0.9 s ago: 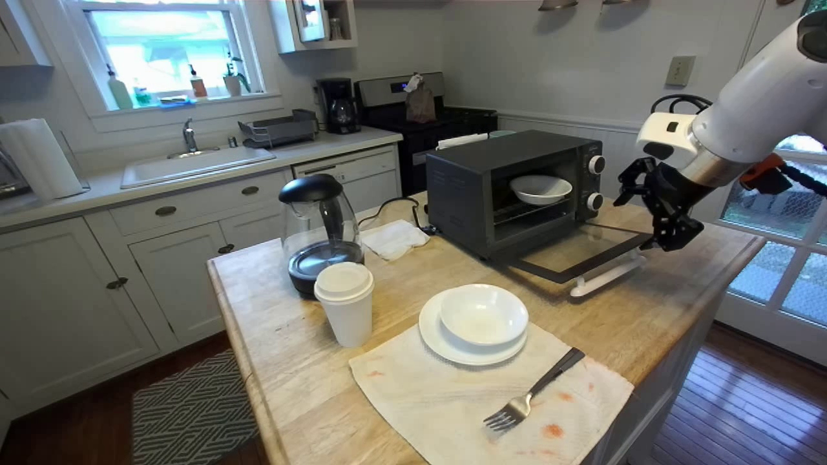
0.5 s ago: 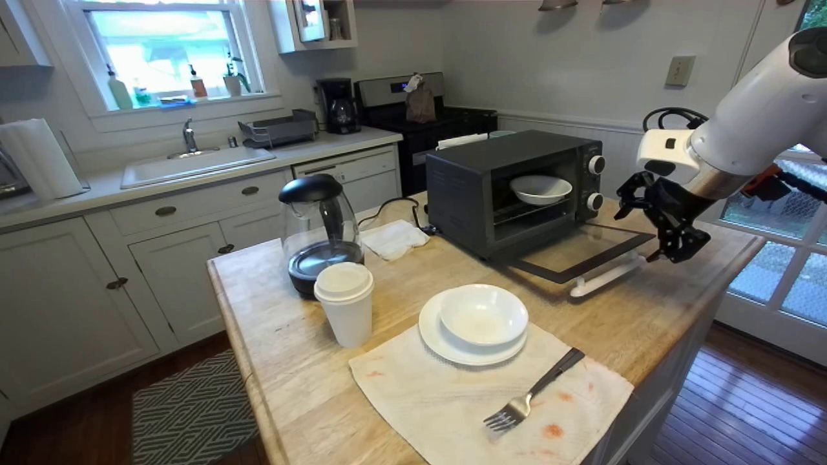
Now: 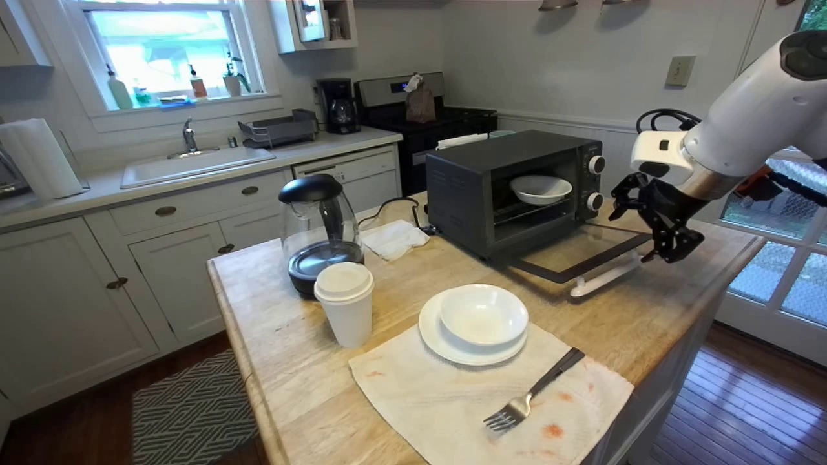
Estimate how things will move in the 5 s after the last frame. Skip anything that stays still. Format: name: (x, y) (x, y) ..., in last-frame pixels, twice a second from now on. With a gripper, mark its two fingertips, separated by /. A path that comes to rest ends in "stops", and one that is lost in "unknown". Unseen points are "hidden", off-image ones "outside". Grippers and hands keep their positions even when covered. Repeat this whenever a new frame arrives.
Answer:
toaster oven glass door: (578, 253) (578, 253) (578, 253) (578, 253) (578, 253) (578, 253) (578, 253) (577, 250) (575, 240) (573, 236) (571, 231)
gripper: (614, 222)/(644, 260) (610, 217)/(639, 255) (612, 224)/(639, 263) (616, 234)/(637, 273) (609, 224)/(623, 264) (606, 223)/(616, 262) (604, 224)/(612, 265) (604, 223)/(609, 263) (597, 201)/(597, 242) (594, 182)/(590, 223) (593, 179)/(589, 219)

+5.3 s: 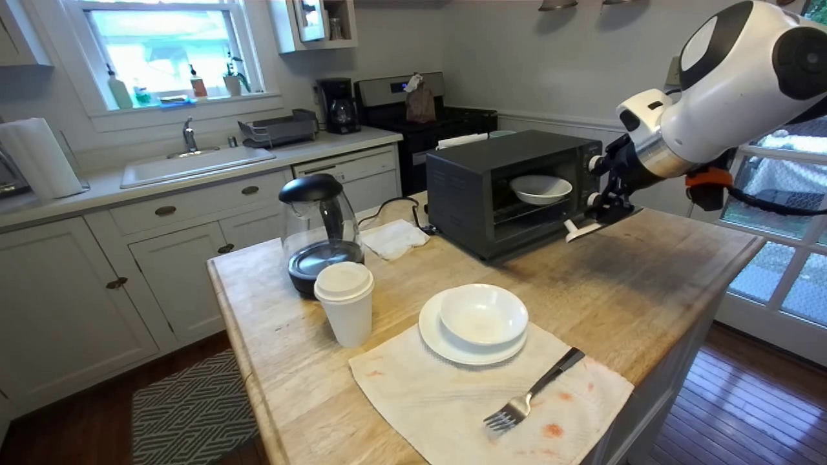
toaster oven glass door: (570, 229) (569, 226) (568, 224) (567, 221) (565, 219) (564, 217) (561, 214) (551, 205) (538, 200) stops
gripper: (594, 177)/(589, 216) (596, 177)/(587, 213) (588, 174)/(585, 211) (576, 168)/(584, 207) (566, 163)/(581, 201) (559, 161)/(578, 198) (554, 159)/(576, 195) (551, 135)/(575, 171) (554, 130)/(577, 166) (565, 133)/(581, 169) (602, 138)/(605, 170)

